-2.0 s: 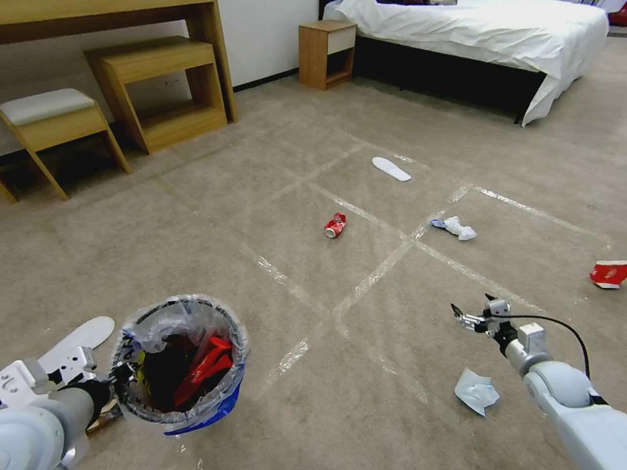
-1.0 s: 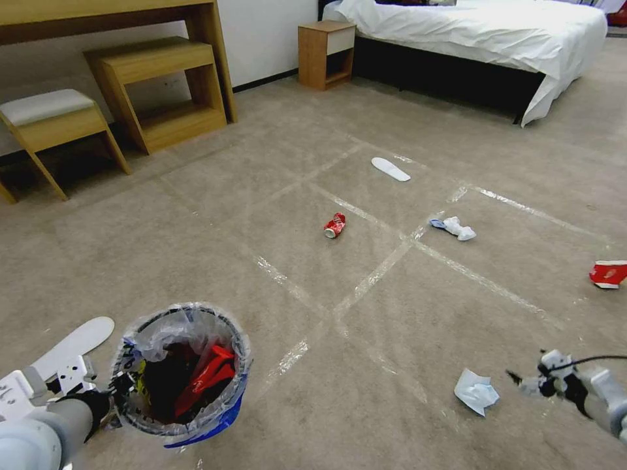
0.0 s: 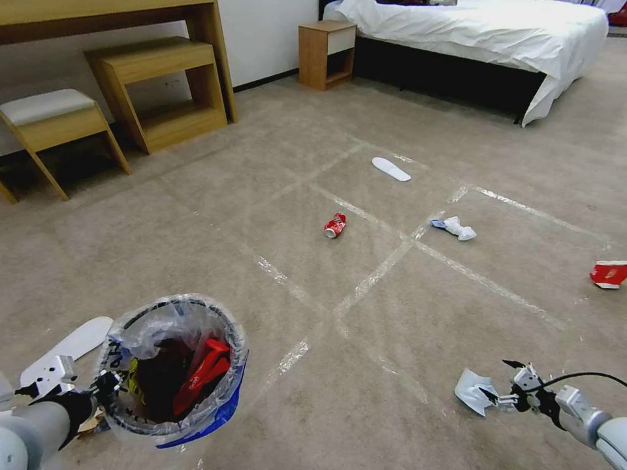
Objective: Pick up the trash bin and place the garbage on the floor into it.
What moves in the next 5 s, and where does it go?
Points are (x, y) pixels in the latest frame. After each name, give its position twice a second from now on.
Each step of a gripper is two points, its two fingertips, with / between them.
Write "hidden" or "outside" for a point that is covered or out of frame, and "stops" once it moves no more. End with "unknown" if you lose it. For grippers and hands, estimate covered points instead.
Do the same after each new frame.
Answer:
blue trash bin with plastic liner: (173, 371) (173, 373) (172, 375) (173, 376) (174, 377) (174, 377) (175, 374) (177, 368) (180, 364) stops
crumpled light blue paper: (476, 392) (476, 392) (479, 395) (473, 388) (464, 379) (460, 374) (460, 364) (466, 329) (478, 276) (466, 222) (415, 218)
robot's left gripper: (125, 375)/(125, 375) (123, 378)/(124, 378) (123, 380)/(123, 380) (125, 380)/(125, 380) (127, 382)/(127, 382) (127, 383)/(127, 383) (129, 381)/(129, 380) (130, 374)/(131, 374) (134, 369)/(134, 369) (134, 366)/(134, 366) (136, 363)/(136, 363)
robot's right gripper: (505, 362)/(480, 389) (492, 365)/(468, 390) (481, 388)/(458, 411) (485, 387)/(462, 409) (470, 378)/(454, 392) (458, 377)/(455, 379) (458, 374)/(458, 375) (463, 337)/(463, 337) (477, 275)/(477, 275) (464, 224)/(464, 224) (415, 220)/(415, 220)

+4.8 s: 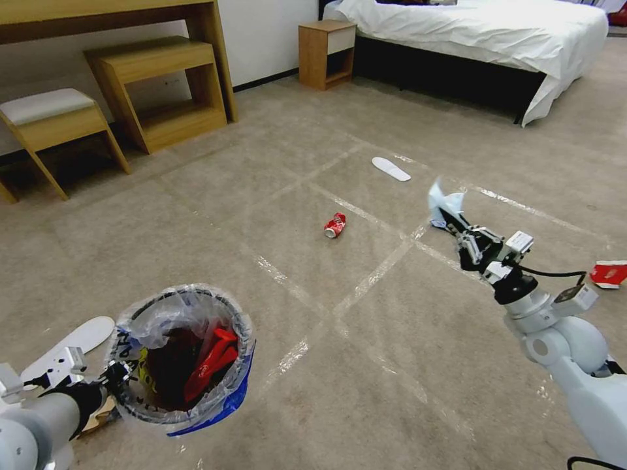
crumpled light blue paper: (445, 203) (369, 240) (329, 266) (279, 285) (228, 303) (186, 320) (184, 333) (193, 358) (187, 374) (182, 388) (184, 387)
robot's right gripper: (443, 210)/(443, 210) (368, 254)/(368, 254) (334, 280)/(334, 280) (265, 278)/(265, 278) (216, 308)/(216, 309) (196, 333)/(196, 333) (190, 339)/(190, 339) (193, 323)/(192, 359) (194, 311)/(193, 379) (211, 224)/(192, 283) (380, 152)/(345, 173)

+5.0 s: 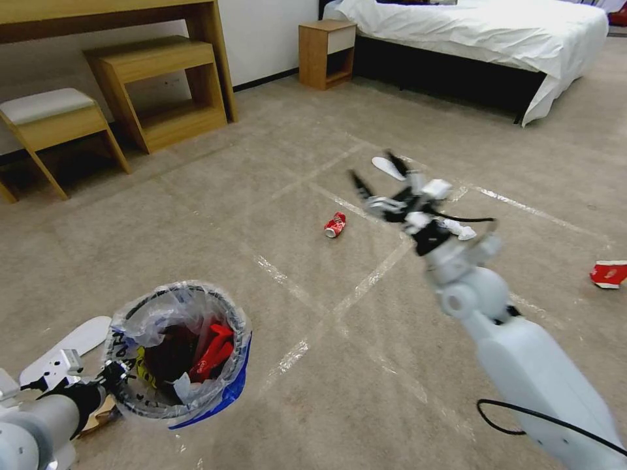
crumpled white and blue plastic bag: (455, 228) (455, 228) (455, 228) (455, 228) (455, 228) (455, 228) (455, 230) (460, 238) (467, 255) (476, 274) (489, 299)
robot's right gripper: (380, 152)/(345, 173) (506, 190)/(458, 202) (540, 241)/(486, 247) (526, 259)/(472, 265) (525, 267)/(470, 272) (510, 268)/(457, 276) (504, 269)/(452, 278) (500, 270)/(449, 279) (493, 270)/(443, 280) (490, 270)/(441, 281) (486, 271)/(437, 281)

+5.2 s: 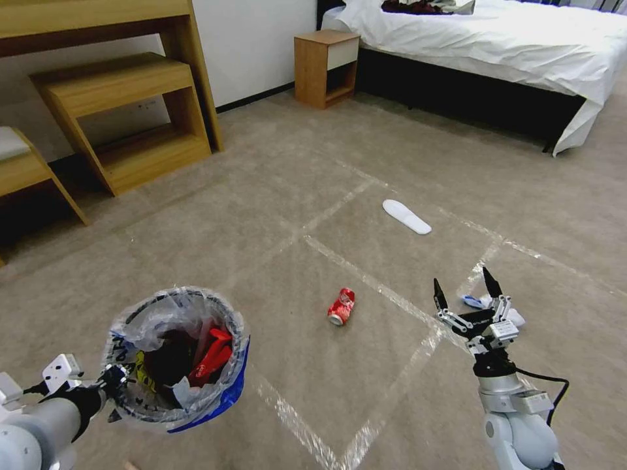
crumpled white and blue plastic bag: (495, 309) (517, 346) (519, 347) (519, 348) (520, 348) (528, 363) (537, 381) (544, 398) stops
robot's right gripper: (485, 271)/(436, 282) (482, 271)/(433, 283) (483, 270)/(433, 280) (483, 272)/(432, 282) (480, 272)/(431, 283) (478, 272)/(429, 283) (474, 272)/(426, 285) (472, 272)/(423, 284) (479, 267)/(429, 278) (554, 246)/(498, 257) (609, 249)/(562, 272)

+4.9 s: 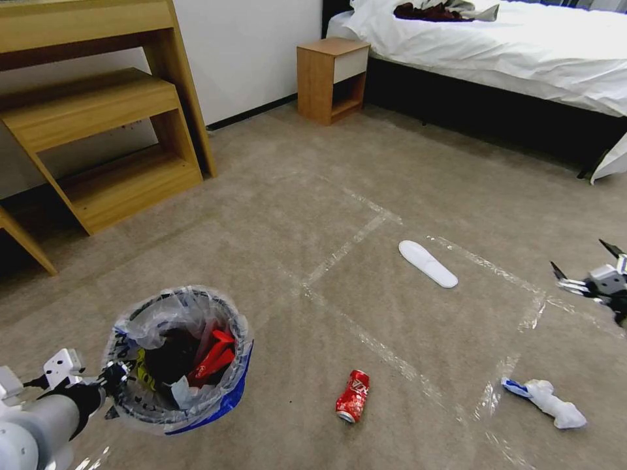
crumpled white and blue plastic bag: (546, 401) (546, 401) (546, 401) (546, 401) (546, 401) (546, 401) (546, 401) (541, 399) (535, 396) (523, 386) (516, 374)
robot's right gripper: (603, 241)/(552, 262) (581, 306)/(557, 338) (575, 356)/(568, 395) (551, 372)/(545, 410) (547, 374)/(536, 408) (575, 380)/(559, 413) (561, 385)/(544, 416) (553, 388)/(535, 418) (530, 387)/(519, 405) (512, 380)/(511, 382) (503, 371)/(503, 371)

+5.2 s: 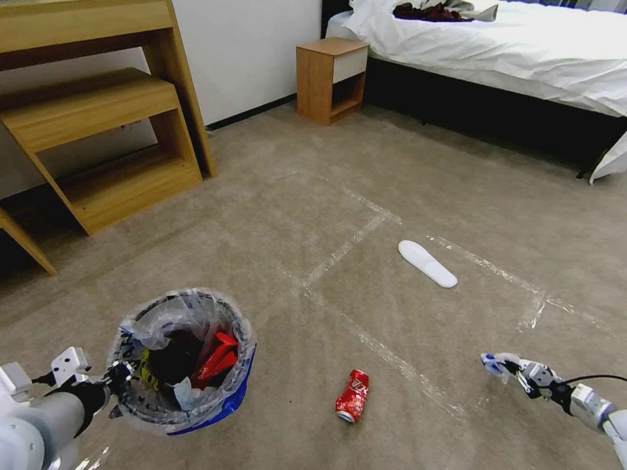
crumpled white and blue plastic bag: (513, 369) (515, 275) (488, 212) (382, 231) (298, 288) (245, 302) (216, 322) (184, 348) (159, 370) (147, 378) (145, 377)
robot's right gripper: (503, 364)/(503, 364) (508, 269)/(508, 269) (502, 193)/(502, 194) (378, 226)/(378, 226) (289, 289)/(288, 289) (237, 304)/(237, 304) (210, 327)/(210, 328) (180, 353)/(180, 353) (152, 379)/(152, 379) (140, 389)/(140, 389) (147, 360)/(150, 395)

